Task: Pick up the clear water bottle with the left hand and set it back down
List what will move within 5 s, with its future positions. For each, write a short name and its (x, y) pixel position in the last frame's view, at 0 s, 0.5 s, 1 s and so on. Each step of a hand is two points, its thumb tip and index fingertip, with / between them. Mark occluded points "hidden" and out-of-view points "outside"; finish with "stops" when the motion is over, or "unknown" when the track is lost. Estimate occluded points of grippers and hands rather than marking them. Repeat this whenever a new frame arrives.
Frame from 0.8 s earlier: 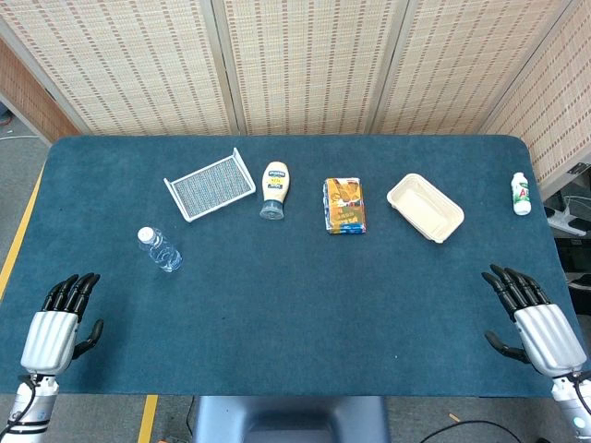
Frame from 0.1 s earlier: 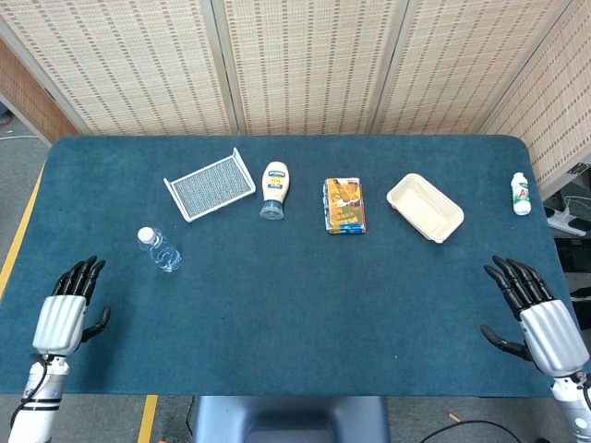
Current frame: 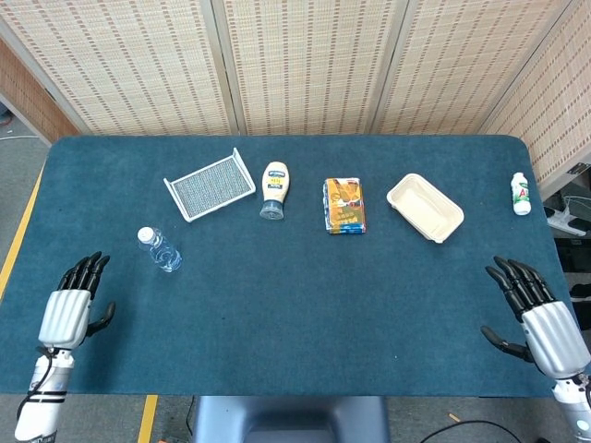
clear water bottle with white cap: (161, 250) (161, 250) (163, 247) (161, 244) (160, 247) (167, 249) (170, 249) (158, 246) (162, 246) (171, 250) (126, 242)
left robot hand: (113, 303)/(108, 257) (140, 281)/(131, 235) (162, 272)/(141, 231) (168, 261)/(138, 225) (164, 256)/(137, 219) (173, 259)/(151, 222) (176, 257)/(158, 229) (163, 256)/(156, 229) (165, 258)/(162, 229) (169, 256)/(158, 228) (128, 252)/(125, 225)

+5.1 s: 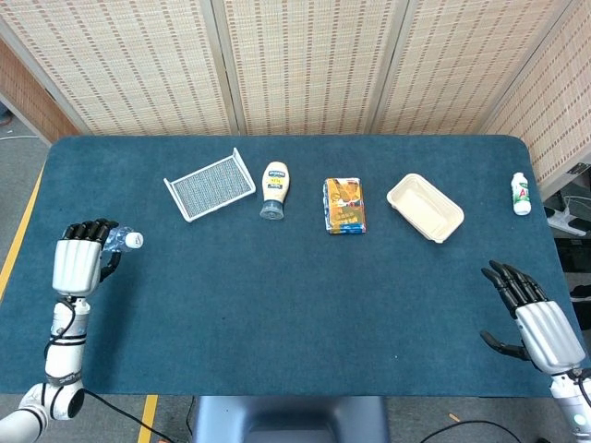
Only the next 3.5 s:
clear water bottle with white cap: (115, 240) (164, 248) (162, 252) (157, 250) (158, 251) (167, 254) (165, 246) (163, 246)
left robot hand: (118, 252)/(117, 224) (163, 253)/(151, 225) (163, 257)/(153, 229) (159, 257)/(149, 229) (160, 257)/(148, 230) (170, 263)/(152, 233) (165, 264)/(146, 221) (159, 263)/(142, 217)

